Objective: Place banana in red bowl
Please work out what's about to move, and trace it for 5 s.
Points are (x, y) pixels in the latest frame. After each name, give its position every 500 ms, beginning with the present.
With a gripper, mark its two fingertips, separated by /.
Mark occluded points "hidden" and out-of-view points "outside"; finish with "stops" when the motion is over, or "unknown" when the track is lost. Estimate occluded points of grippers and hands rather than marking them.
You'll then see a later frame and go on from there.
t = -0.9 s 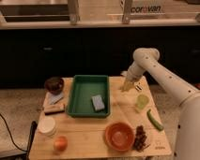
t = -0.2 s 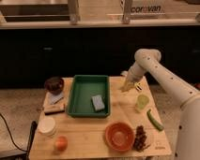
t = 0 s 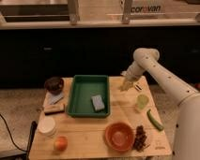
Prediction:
yellow banana: (127, 87) (127, 89) (126, 90) (126, 96) (123, 102) (121, 109) (118, 122) (116, 130) (116, 132) stops
robot's right gripper: (124, 87)/(123, 86) (124, 90)/(124, 88) (122, 91)/(122, 90) (122, 97)/(121, 95) (121, 104)/(120, 102) (119, 111)/(118, 109) (119, 123)/(117, 120) (117, 131)/(114, 128) (116, 134)/(113, 131) (122, 138)/(108, 127) (126, 140)/(106, 124)

